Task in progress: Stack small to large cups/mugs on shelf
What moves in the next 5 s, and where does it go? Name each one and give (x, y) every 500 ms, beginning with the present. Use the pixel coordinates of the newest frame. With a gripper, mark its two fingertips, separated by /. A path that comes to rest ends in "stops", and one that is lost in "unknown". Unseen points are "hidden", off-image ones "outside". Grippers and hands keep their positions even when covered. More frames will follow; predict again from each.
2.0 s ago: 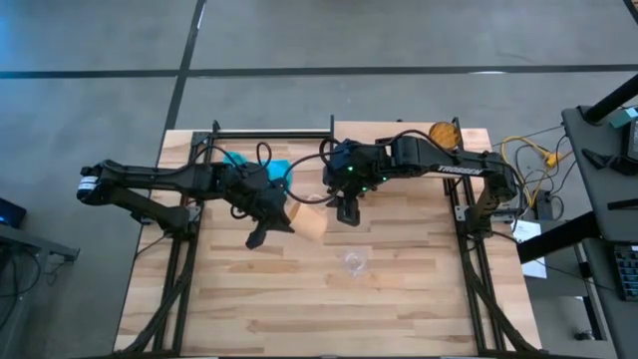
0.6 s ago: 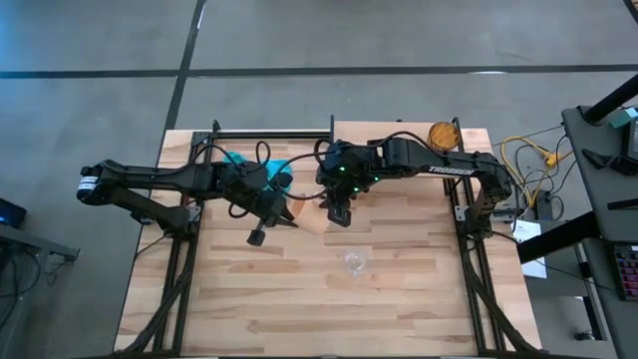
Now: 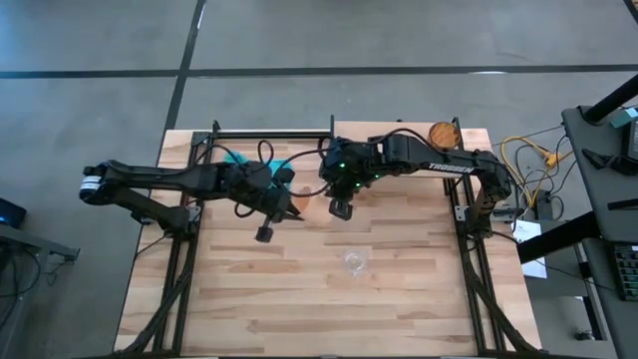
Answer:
peach mug with orange interior: (312, 207) (327, 190) (352, 168) (371, 157) (370, 165) (368, 173) (370, 175) (368, 164) (371, 155) (373, 155) (369, 151)
robot's left gripper: (303, 221)/(303, 221) (322, 207)/(322, 207) (344, 181)/(344, 181) (364, 166)/(364, 166) (364, 153)/(364, 153) (367, 145)/(367, 145) (373, 133)/(373, 133) (371, 138)/(371, 138) (369, 140)/(369, 140) (367, 137)/(367, 137) (360, 127)/(360, 127)
robot's right gripper: (327, 193)/(328, 190) (342, 179)/(343, 176) (368, 157)/(370, 155) (387, 147)/(388, 145) (388, 147)/(390, 145) (390, 155)/(393, 153) (388, 153)/(389, 152) (388, 153)/(388, 153) (395, 146)/(395, 146) (393, 149)/(394, 149) (387, 149)/(387, 149)

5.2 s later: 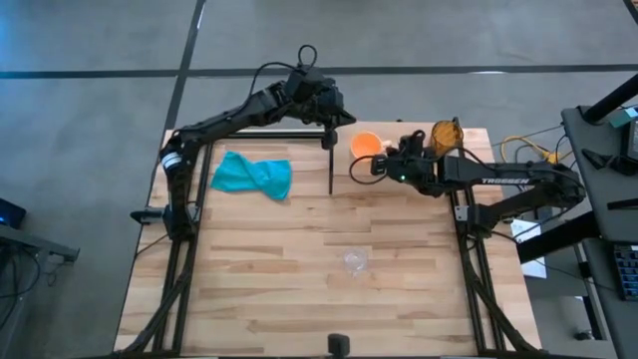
robot's left gripper: (356, 121)/(356, 121) (350, 116)/(350, 116) (349, 115)/(349, 115) (349, 115)/(349, 115) (349, 115)/(349, 115) (348, 117)/(348, 117) (348, 118)/(348, 118) (346, 120)/(346, 120) (340, 135)/(340, 135) (356, 151)/(356, 151) (354, 146)/(354, 146)
robot's right gripper: (387, 148)/(388, 148) (387, 154)/(388, 153) (399, 154)/(399, 154) (399, 156)/(400, 156) (399, 156)/(400, 156) (400, 155)/(402, 155) (393, 154)/(399, 154) (392, 157)/(398, 156) (394, 159)/(399, 159) (379, 161)/(383, 159) (357, 171)/(360, 169)

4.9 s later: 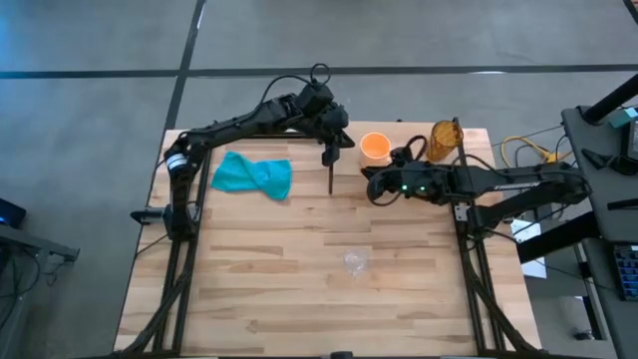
peach mug with orange interior: (376, 150) (376, 150) (376, 150) (379, 149) (386, 147) (395, 143) stops
robot's left gripper: (354, 144)/(354, 144) (356, 145)/(356, 145) (360, 141)/(360, 141) (364, 143)/(364, 143) (369, 138)/(369, 138) (368, 135)/(368, 135) (361, 139)/(361, 139) (335, 160)/(335, 160) (330, 197)/(330, 197) (334, 226)/(334, 226) (333, 233)/(333, 233)
robot's right gripper: (362, 170)/(365, 169) (351, 171)/(355, 169) (355, 165)/(359, 163) (361, 161)/(365, 159) (371, 160)/(375, 158) (384, 155)/(389, 154) (369, 183)/(373, 181) (368, 219)/(370, 216) (376, 232)/(378, 229) (373, 239)/(377, 236) (371, 250)/(375, 248)

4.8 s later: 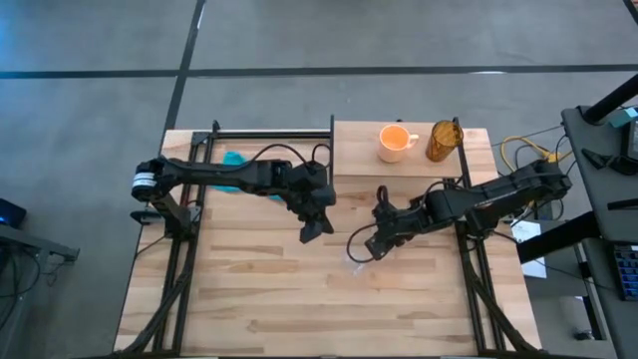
clear plastic cup: (355, 261) (355, 261) (353, 261) (352, 261) (351, 260) (354, 257) (358, 254) (354, 241) (352, 217) (359, 186) (370, 163)
robot's left gripper: (333, 233)/(333, 233) (333, 233)/(333, 233) (333, 233)/(333, 233) (332, 234)/(332, 234) (332, 235)/(332, 235) (332, 234)/(332, 234) (330, 226)/(330, 226) (331, 218)/(331, 218) (338, 199)/(338, 199) (337, 187)/(337, 187) (338, 178)/(338, 178)
robot's right gripper: (372, 246)/(375, 243) (368, 253)/(372, 252) (359, 260)/(364, 260) (359, 261)/(363, 260) (358, 254)/(362, 254) (362, 250)/(362, 250) (361, 243)/(361, 242) (362, 230)/(362, 230) (360, 200)/(360, 200) (362, 175)/(362, 174) (387, 154)/(387, 154)

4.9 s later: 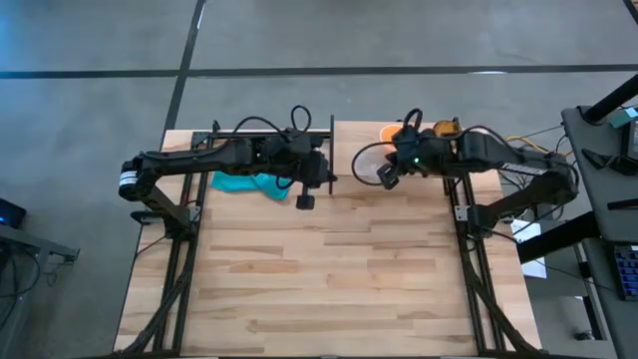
clear plastic cup: (371, 165) (365, 155) (360, 147) (358, 147) (359, 148) (362, 146) (363, 144) (363, 142) (365, 143) (362, 149) (359, 147)
robot's right gripper: (386, 157)/(386, 156) (374, 146)/(375, 146) (370, 142)/(370, 142) (368, 137)/(368, 137) (367, 135)/(367, 135) (367, 135)/(367, 135) (361, 128)/(361, 128) (361, 131)/(361, 131) (363, 131)/(363, 131) (362, 135)/(362, 135) (359, 130)/(359, 128)

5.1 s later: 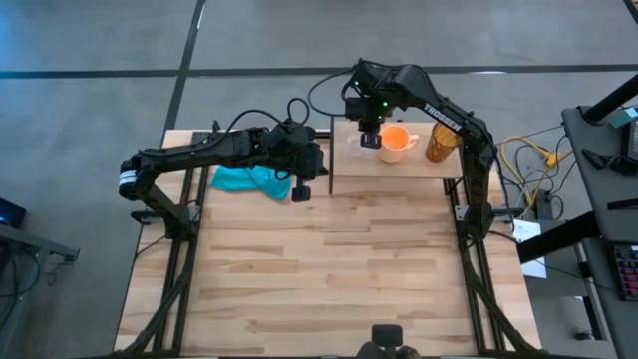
robot's left gripper: (328, 172)/(328, 172) (328, 172)/(328, 172) (328, 172)/(328, 172) (322, 157)/(322, 157) (309, 146)/(309, 146) (303, 142)/(303, 142) stops
robot's right gripper: (359, 131)/(359, 128) (359, 127)/(360, 122) (361, 136)/(362, 131) (354, 142)/(356, 140) (350, 166)/(351, 166) (347, 173)/(347, 173) (353, 173)/(353, 173) (357, 164)/(357, 164) (364, 162)/(364, 162) (368, 161)/(368, 161) (372, 157)/(372, 157)

